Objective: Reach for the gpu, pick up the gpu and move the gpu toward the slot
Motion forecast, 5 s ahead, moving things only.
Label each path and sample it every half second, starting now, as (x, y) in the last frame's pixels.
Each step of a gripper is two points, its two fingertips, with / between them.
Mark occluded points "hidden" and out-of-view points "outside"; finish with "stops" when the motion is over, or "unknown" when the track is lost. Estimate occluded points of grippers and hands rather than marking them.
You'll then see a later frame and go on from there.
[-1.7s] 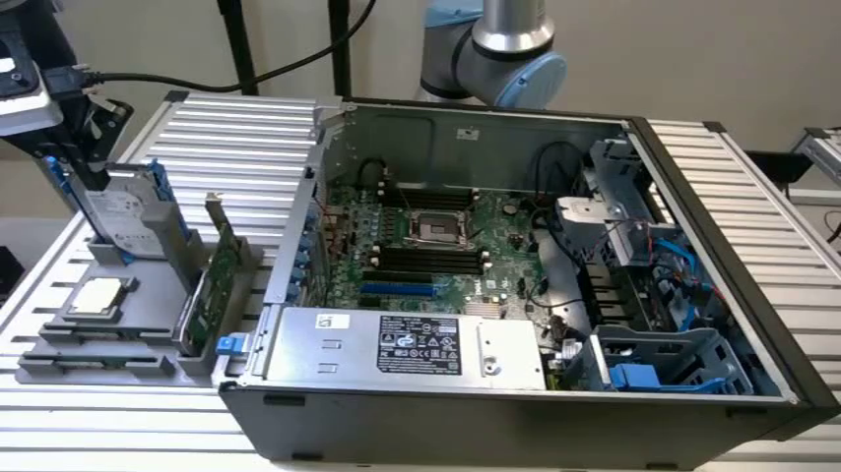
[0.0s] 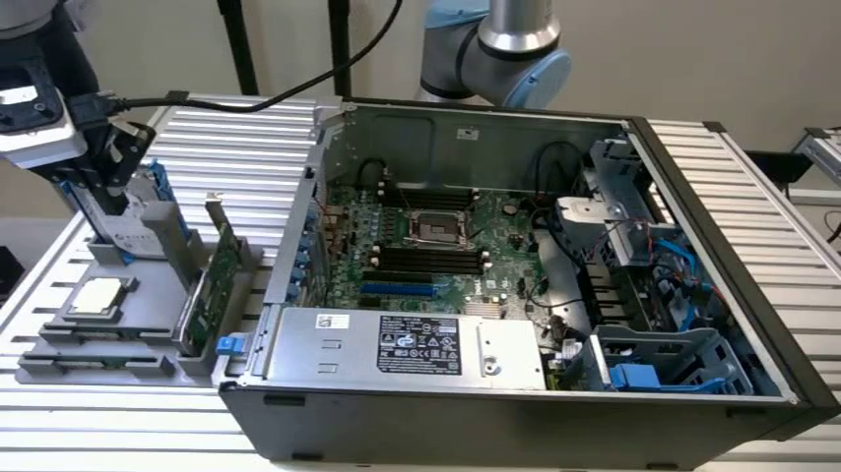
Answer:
black two-finger gripper: (112, 212)/(122, 210) (128, 218)/(138, 215) (144, 223)/(155, 220) (160, 228)/(171, 225) (173, 232)/(184, 229) (173, 232)/(184, 229) (171, 231)/(185, 229) (160, 228)/(191, 227) (156, 231)/(194, 231) (158, 239)/(196, 239) (161, 246)/(199, 245)

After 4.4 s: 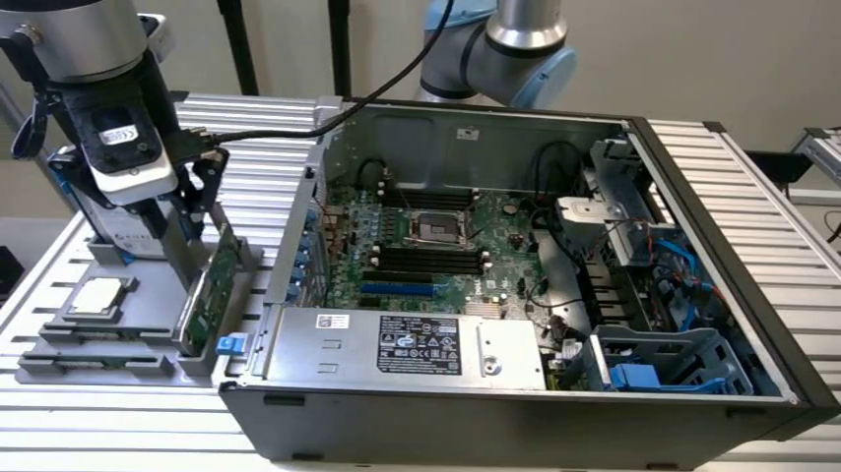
black two-finger gripper: (158, 237)/(196, 237) (160, 245)/(198, 244) (163, 251)/(201, 250) (166, 257)/(203, 256) (168, 265)/(205, 264) (171, 271)/(208, 270) (174, 277)/(210, 276) (176, 283)/(212, 282) stops

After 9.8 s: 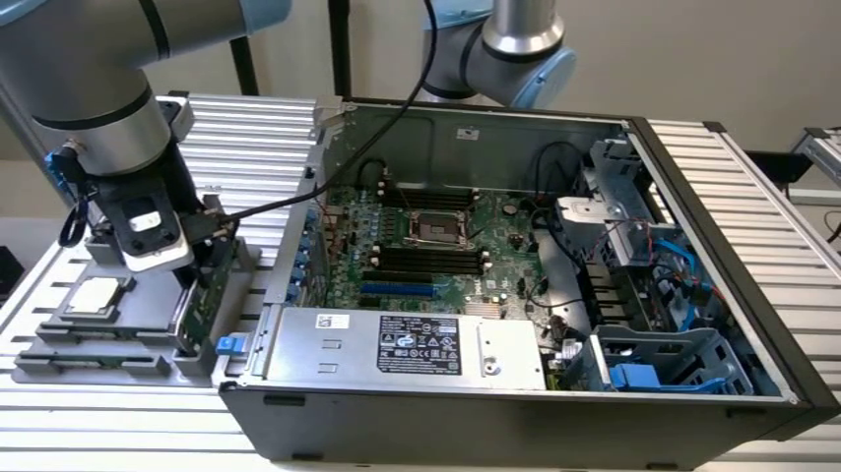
green graphics card: (205, 285) (203, 274) (202, 263) (205, 252) (207, 241) (210, 230) (220, 216) (232, 202) (248, 191) (271, 186) (293, 181)
black two-finger gripper: (188, 287)/(204, 286) (185, 277)/(201, 276) (184, 266)/(201, 264) (187, 251)/(205, 250) (190, 236)/(208, 235) (193, 222)/(212, 221) (203, 204)/(224, 202) (215, 185)/(238, 183) (232, 170)/(256, 169) (258, 161)/(283, 161) (284, 152)/(309, 153)

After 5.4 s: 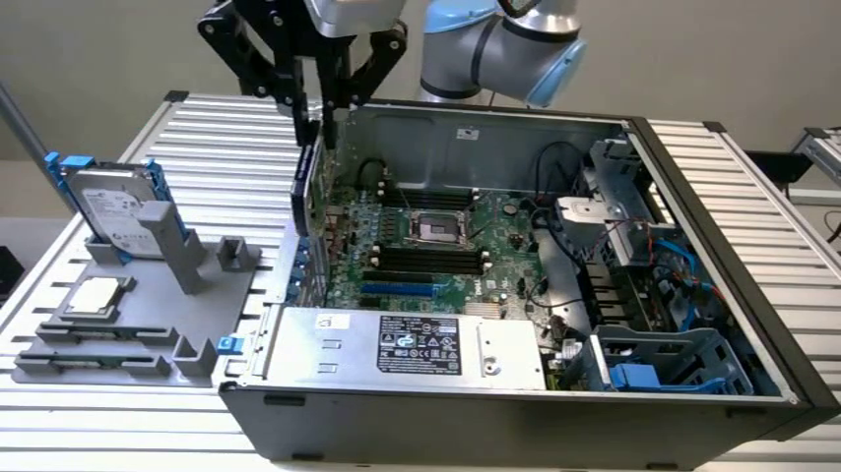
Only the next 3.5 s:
green graphics card: (311, 177) (341, 178) (370, 179) (399, 179) (418, 183) (435, 186) (451, 190) (468, 194)
black two-finger gripper: (305, 146)/(330, 147) (334, 150)/(358, 152) (362, 155)/(386, 157) (391, 160)/(414, 162) (410, 163)/(432, 165) (426, 166)/(448, 168) (442, 169)/(465, 171) (459, 172)/(481, 174)

